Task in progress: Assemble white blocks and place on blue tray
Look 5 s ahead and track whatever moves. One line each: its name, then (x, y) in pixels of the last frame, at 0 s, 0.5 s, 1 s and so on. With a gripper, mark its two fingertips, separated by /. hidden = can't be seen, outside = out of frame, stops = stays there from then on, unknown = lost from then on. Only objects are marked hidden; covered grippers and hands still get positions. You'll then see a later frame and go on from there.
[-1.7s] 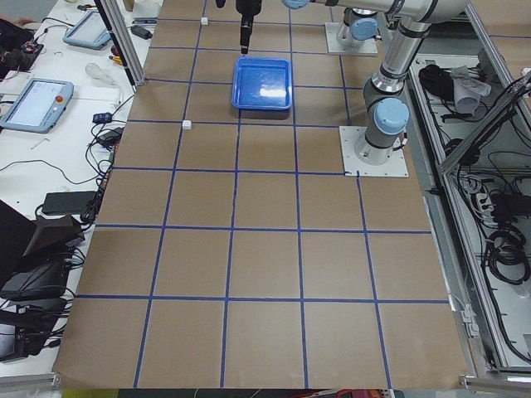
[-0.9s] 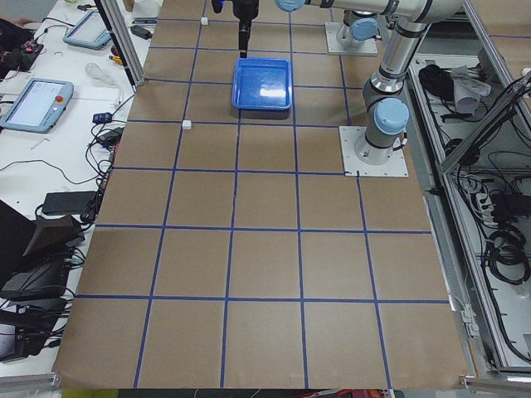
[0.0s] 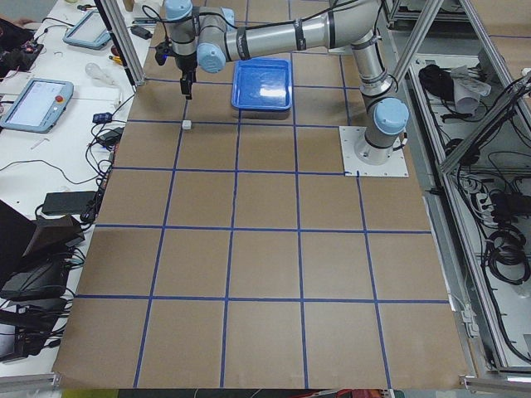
white block: (187, 124) (187, 124) (187, 124) (188, 121) (191, 117) (194, 112) (215, 101) (240, 89) (259, 80) (261, 84) (262, 86)
robot's left gripper: (191, 98)/(195, 82) (181, 122)/(186, 107) (185, 131)/(188, 116) (186, 135)/(188, 121) (186, 132)/(187, 126) (191, 120)/(192, 114) (225, 97)/(225, 91) (247, 82)/(247, 76) (260, 87)/(259, 81) (261, 90)/(261, 84) (261, 92)/(261, 79)
robot's right gripper: outside outside outside outside outside outside (216, 0)/outside (214, 11)/(198, 7) (213, 12)/(198, 11) (212, 17)/(197, 18) (212, 20)/(197, 20)

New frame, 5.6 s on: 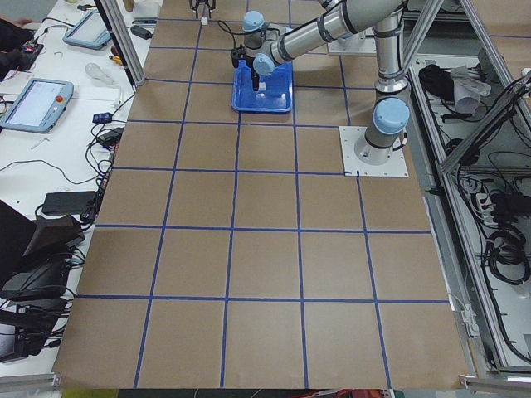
white block: (204, 21) (204, 21) (204, 21) (208, 19) (211, 18) (214, 17) hidden hidden hidden hidden hidden
robot's left gripper: (256, 91)/(255, 77) (257, 92)/(257, 86) (257, 91)/(257, 90) (258, 92)/(258, 91) (259, 91)/(259, 91) (258, 90)/(258, 90) (260, 93)/(260, 93) stops
robot's right gripper: (210, 20)/(198, 20) (210, 19)/(198, 19) (210, 21)/(199, 21) (207, 21)/(201, 21) (208, 17)/(201, 17) (219, 17)/(213, 19) (235, 34)/(228, 36) (251, 59)/(244, 60) (260, 69)/(253, 70) (262, 73)/(256, 74) (265, 77)/(258, 77)

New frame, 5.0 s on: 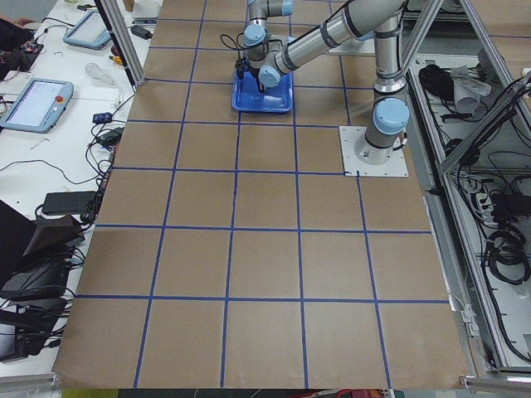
robot's right gripper: (265, 77)/(258, 77) (264, 78)/(257, 79) (264, 80)/(257, 80) (264, 80)/(257, 80) (264, 80)/(257, 80) (268, 80)/(254, 81) (268, 77)/(250, 78) (265, 63)/(246, 61) (268, 38)/(250, 36) (260, 9)/(244, 6) outside

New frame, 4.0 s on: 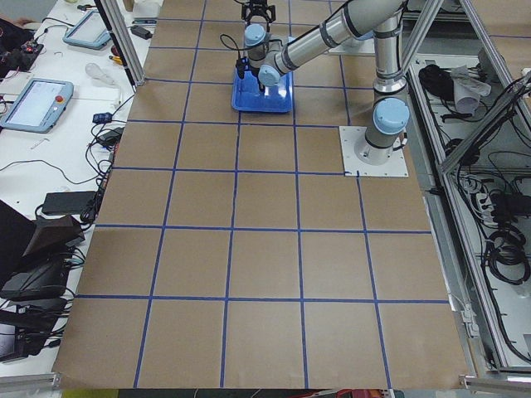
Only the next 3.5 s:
robot's left gripper: (263, 91)/(263, 91) (264, 90)/(264, 90) (255, 84)/(255, 84) (238, 71)/(238, 71) (233, 64)/(234, 63) (241, 58)/(244, 43) (245, 63)/(247, 46) (245, 65)/(246, 48)
robot's right gripper: (267, 36)/(250, 34) (259, 8)/(243, 5) outside outside outside outside stops

